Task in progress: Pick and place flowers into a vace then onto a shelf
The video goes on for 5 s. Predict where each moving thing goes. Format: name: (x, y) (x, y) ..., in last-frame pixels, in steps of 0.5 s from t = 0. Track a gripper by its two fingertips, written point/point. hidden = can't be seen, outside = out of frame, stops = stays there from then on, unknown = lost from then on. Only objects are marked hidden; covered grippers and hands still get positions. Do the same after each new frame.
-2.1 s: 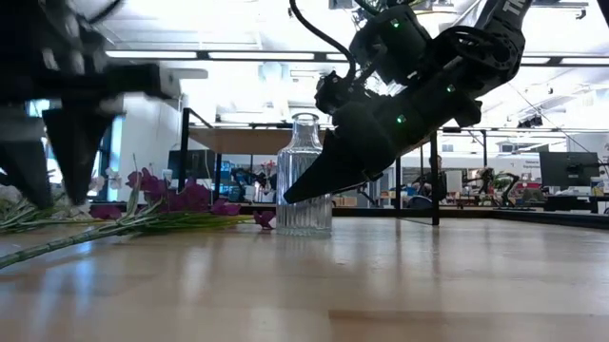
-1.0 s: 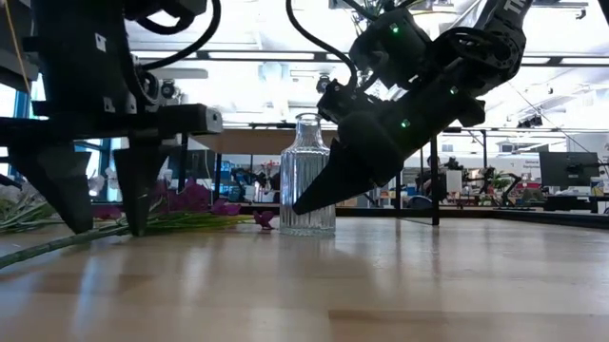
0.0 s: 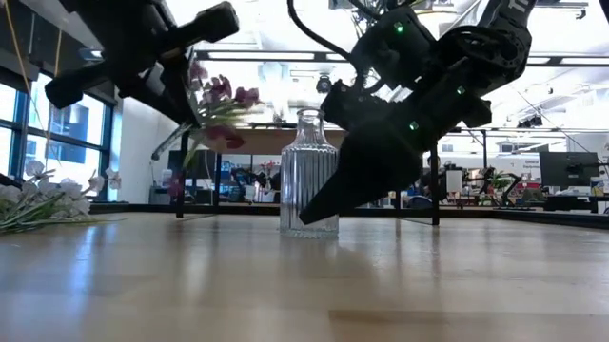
ribbed clear glass vase: (309, 178) (311, 178) (312, 179) (312, 180) (300, 179) (265, 177) (251, 178) stops
purple flower bunch: (211, 117) (213, 116) (214, 116) (215, 116) (218, 103) (229, 40) (234, 6) (237, 6) (242, 16) (242, 32) (242, 49)
robot's left gripper: (194, 128)/(201, 126) (199, 124)/(206, 121) (197, 125)/(204, 122) (195, 127)/(201, 124) (201, 120)/(207, 118) (222, 71)/(227, 67) (235, 15)/(240, 13) (243, 27)/(248, 24) (251, 41)/(256, 39) (254, 81)/(261, 78) (229, 102)/(242, 98)
robot's right gripper: (304, 215)/(306, 213) (273, 169)/(280, 170) (284, 175)/(295, 175) (308, 190)/(319, 189) (291, 199)/(302, 198) (241, 192)/(256, 192) (240, 201)/(254, 201) (238, 198)/(250, 200) (234, 201)/(245, 201) (237, 206)/(247, 204) (243, 213)/(251, 208)

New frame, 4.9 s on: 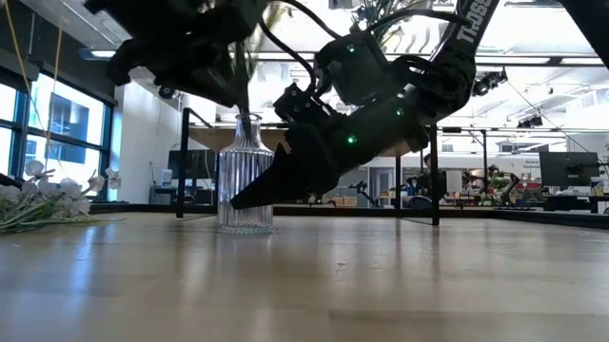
ribbed clear glass vase: (246, 179) (248, 179) (250, 180) (257, 181) (265, 182) stops
purple flower bunch: (242, 46) (242, 60) (233, 64) (236, 77) (247, 88) (244, 84) stops
white flower bunch: (34, 206) (34, 206) (34, 206) (34, 206) (41, 207) (55, 208) (54, 208) (40, 209) (40, 209) (40, 209) (54, 206)
robot's left gripper: (233, 103)/(245, 99) (132, 111)/(154, 107) outside/(22, 133) outside/(22, 192) outside/(24, 234) (30, 217)/(60, 215) outside/(14, 213) (7, 205)/(37, 206) outside/(7, 218) outside/(49, 222) (17, 239)/(44, 240)
robot's right gripper: (243, 213)/(250, 208) (246, 217)/(253, 212) (248, 217)/(257, 213) (253, 215)/(265, 210) (256, 221)/(269, 215) stops

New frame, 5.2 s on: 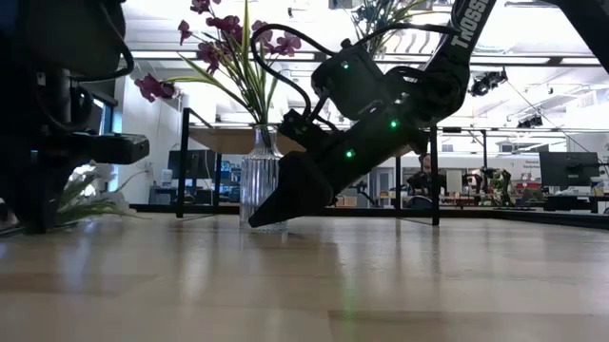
purple flower bunch: (241, 81) (250, 75) (289, 55) (285, 62) stops
white flower bunch: (63, 203) (169, 36) (219, 0) (202, 24) (192, 30) (230, 21) (238, 17) (241, 14) (258, 14) (266, 19) (257, 19)
robot's left gripper: (37, 234)/(47, 234) (167, 78)/(174, 76) outside (201, 37)/(207, 35) (187, 53)/(193, 51) (229, 46)/(234, 44) (239, 36)/(244, 33) (241, 42)/(246, 39) (250, 27)/(255, 23) (256, 34)/(262, 31) (249, 43)/(255, 41)
robot's right gripper: (256, 224)/(268, 218) (251, 221)/(266, 218) (250, 225)/(265, 221) (255, 231)/(267, 225) stops

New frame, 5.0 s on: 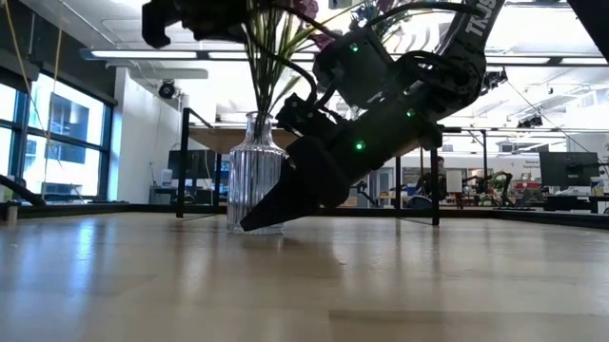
purple flower bunch: (284, 62) (280, 63) (277, 69) stops
white flower bunch: (257, 19) (250, 32) (248, 48) (247, 60) (249, 68) (244, 70) stops
robot's left gripper: (249, 43)/(255, 41) (239, 66)/(245, 64) (249, 84)/(255, 83) (243, 114)/(255, 114) (223, 115)/(256, 115) (181, 128)/(217, 124) (161, 170)/(201, 159) (164, 173)/(203, 163) (167, 168)/(206, 162) (167, 187)/(210, 176) (163, 142)/(202, 133)
robot's right gripper: (255, 234)/(265, 227) (256, 233)/(265, 226) (255, 225)/(266, 220) (258, 230)/(269, 223) (261, 230)/(272, 223) (259, 227)/(271, 220) (256, 229)/(265, 225) (253, 229)/(269, 227) (294, 234)/(304, 231) (358, 232)/(345, 222) (467, 154)/(456, 163)

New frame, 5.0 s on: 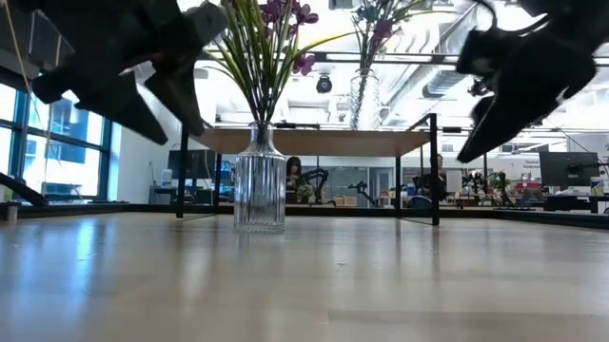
robot's left gripper: (163, 142)/(202, 133) (180, 131)/(225, 111) (202, 125)/(246, 98) (201, 139)/(251, 108) (232, 119)/(266, 104) (194, 150)/(234, 146) (174, 164)/(216, 160) (188, 176)/(234, 169) (180, 192)/(236, 194) (203, 202)/(258, 198) (211, 199)/(266, 196)
robot's right gripper: (467, 154)/(456, 163) (475, 135)/(470, 150) (478, 143)/(469, 150) (480, 144)/(470, 151) (479, 143)/(469, 150) (498, 143)/(480, 156) (496, 143)/(479, 156) stops

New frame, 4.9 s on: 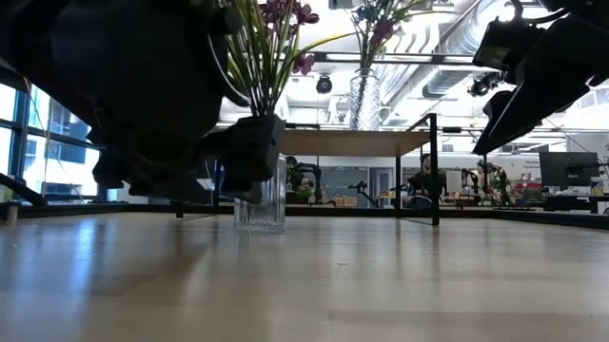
ribbed clear glass vase: (260, 181) (261, 179) (263, 178) (264, 178) (260, 180) (255, 156) (252, 68) (246, 50) (253, 73) (252, 93) (251, 105)
purple flower bunch: (274, 73) (277, 72) (280, 70) (284, 70) (288, 73) (280, 48) hidden hidden (267, 3) (267, 15) (266, 23)
robot's left gripper: (208, 200)/(262, 197) (215, 219)/(272, 212) (241, 204)/(294, 202) (246, 198)/(296, 200) (247, 210)/(290, 213) (243, 202)/(287, 204) (242, 101)/(283, 97) (235, 72)/(267, 74) (245, 91)/(276, 92) (243, 120)/(274, 120) (243, 127)/(276, 126)

